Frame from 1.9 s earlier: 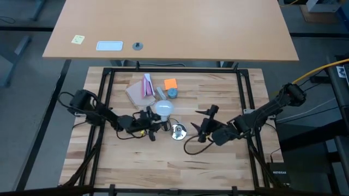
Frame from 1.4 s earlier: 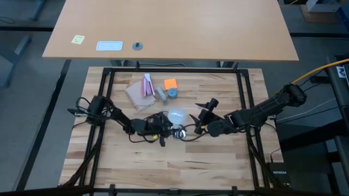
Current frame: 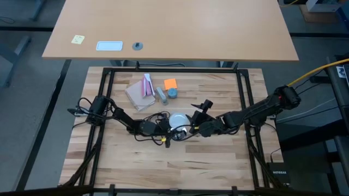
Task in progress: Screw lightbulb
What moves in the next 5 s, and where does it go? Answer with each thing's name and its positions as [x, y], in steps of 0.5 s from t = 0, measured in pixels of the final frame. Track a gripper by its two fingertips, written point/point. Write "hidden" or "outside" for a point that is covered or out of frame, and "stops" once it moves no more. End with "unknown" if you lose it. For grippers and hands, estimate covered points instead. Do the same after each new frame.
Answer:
robot's right gripper: [186, 116]/[191, 106] [185, 121]/[189, 110] [186, 119]/[190, 109] [189, 112]/[194, 101] [182, 118]/[187, 107] [178, 123]/[182, 112] [177, 125]/[181, 114] stops

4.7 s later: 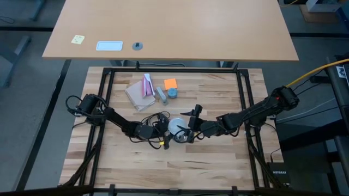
robot's right gripper: [177, 125]/[181, 114] [177, 126]/[181, 114] [177, 125]/[181, 114] [179, 123]/[183, 111] [182, 130]/[184, 118] [192, 147]/[193, 135] [186, 149]/[189, 138] [184, 144]/[188, 135] stops

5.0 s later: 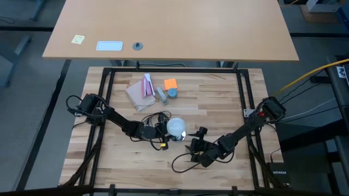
robot's right gripper: [185, 146]/[189, 135] [187, 127]/[194, 117] [180, 123]/[186, 112] [177, 126]/[182, 116] [178, 127]/[182, 116] [178, 127]/[182, 116] [177, 127]/[182, 116] [177, 127]/[182, 116] [178, 127]/[182, 116] [179, 129]/[184, 118] [178, 132]/[182, 121]

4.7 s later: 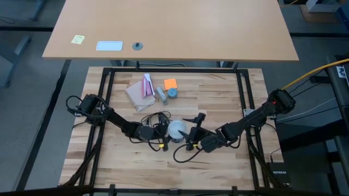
robot's right gripper: [179, 131]/[183, 119] [178, 132]/[182, 121] [177, 131]/[181, 119] [178, 130]/[182, 119] [186, 147]/[188, 134] [185, 156]/[186, 145] [181, 146]/[183, 140] [183, 139]/[184, 135] [184, 134]/[185, 129] [181, 146]/[182, 141] [180, 141]/[182, 136]

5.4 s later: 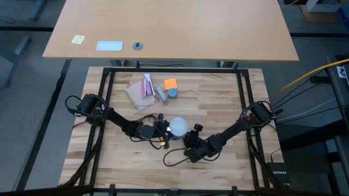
bundled black cord: [151, 122] [140, 143] [140, 143] [140, 143] stops
robot's right gripper: [182, 135]/[184, 131] [183, 135]/[185, 131] [187, 125]/[190, 121] [184, 125]/[187, 121] [181, 127]/[184, 122] [181, 129]/[183, 124] [182, 139]/[183, 134] [182, 143]/[183, 138] [184, 137]/[186, 132] [184, 138]/[186, 133] [182, 143]/[183, 138]

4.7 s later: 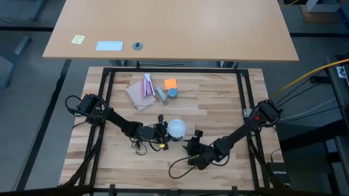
bundled black cord: [141, 145] [141, 145] [140, 152] stops
robot's right gripper: [182, 145]/[184, 140] [181, 140]/[183, 135] [183, 133]/[185, 129] [186, 129]/[188, 125] [185, 125]/[187, 121] [183, 126]/[185, 122] stops

